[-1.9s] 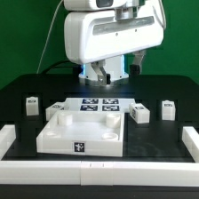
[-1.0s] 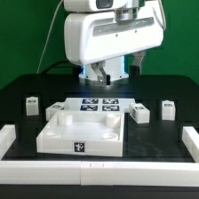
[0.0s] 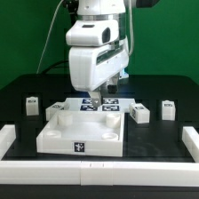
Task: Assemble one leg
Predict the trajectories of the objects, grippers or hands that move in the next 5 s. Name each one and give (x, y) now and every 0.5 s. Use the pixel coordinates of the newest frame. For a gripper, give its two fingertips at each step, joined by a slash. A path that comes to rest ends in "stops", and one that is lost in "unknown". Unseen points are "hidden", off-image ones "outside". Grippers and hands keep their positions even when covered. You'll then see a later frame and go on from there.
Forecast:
white square tabletop: (84, 132) (84, 132) (84, 132) (84, 132) (84, 132) (84, 133) (86, 134) (112, 139) (138, 144) (150, 146) (150, 147)
gripper: (98, 104)/(112, 93) (105, 110)/(106, 99) (104, 111)/(105, 100) (98, 117)/(99, 106) (96, 124)/(98, 113) (97, 119)/(97, 118) (97, 119)/(97, 118) (112, 124)/(112, 122) (140, 128)/(140, 127) (152, 130)/(151, 129) (152, 134)/(150, 126)

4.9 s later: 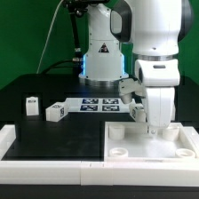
gripper: (152, 133)/(150, 127) (153, 136)/(149, 124) (149, 121)/(147, 110) (143, 109)/(146, 100) (133, 108)/(153, 102) (148, 105)/(176, 103) (151, 104)/(179, 104) (152, 98)/(179, 98) (152, 101)/(178, 101) (157, 106)/(182, 107) (160, 108)/(177, 109)

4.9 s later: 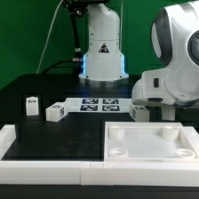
white table leg with tags: (168, 110) (169, 102) (170, 93) (172, 85) (172, 88) (178, 84) (181, 87) (182, 92) (184, 100) (189, 116) (189, 120)
gripper: (157, 108)/(180, 109) (163, 108)/(174, 109) (162, 100)/(174, 100) (165, 81)/(177, 81) (164, 92)/(176, 91) (171, 82)/(184, 81) (173, 87)/(186, 85) (175, 94)/(189, 93) (172, 101)/(187, 100) (179, 114)/(194, 113) (179, 119)/(194, 117)

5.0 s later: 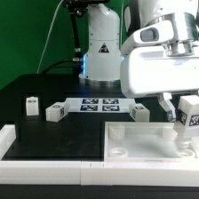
white table leg with tags: (189, 120) (189, 126) (189, 132) (190, 132) (191, 133) (191, 133) (191, 133) (191, 133) (190, 133) (189, 133) (188, 133)
gripper: (179, 119)/(194, 117) (179, 128)/(194, 127) (179, 131)/(193, 129) (179, 132)/(194, 130) (170, 134)/outside (174, 122)/outside (176, 117)/outside (171, 119)/outside (173, 126)/outside (178, 127)/outside (182, 127)/(197, 124)

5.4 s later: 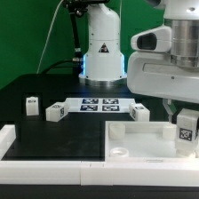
gripper: (179, 124)/(197, 127) (182, 122)/(196, 129) (176, 119)/outside (171, 122)/outside (176, 126)/outside (183, 125)/outside (181, 124)/(197, 128) (183, 122)/(194, 129) (177, 121)/outside (173, 125)/outside (172, 128)/outside

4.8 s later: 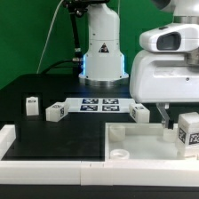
gripper: (173, 127)/outside (182, 127)/outside (182, 126)/outside (182, 123)/(194, 130) (180, 122)/(195, 132) (172, 122)/outside (170, 124)/outside (171, 125)/outside (180, 124)/outside (180, 122)/(195, 129) (180, 120)/(195, 131)

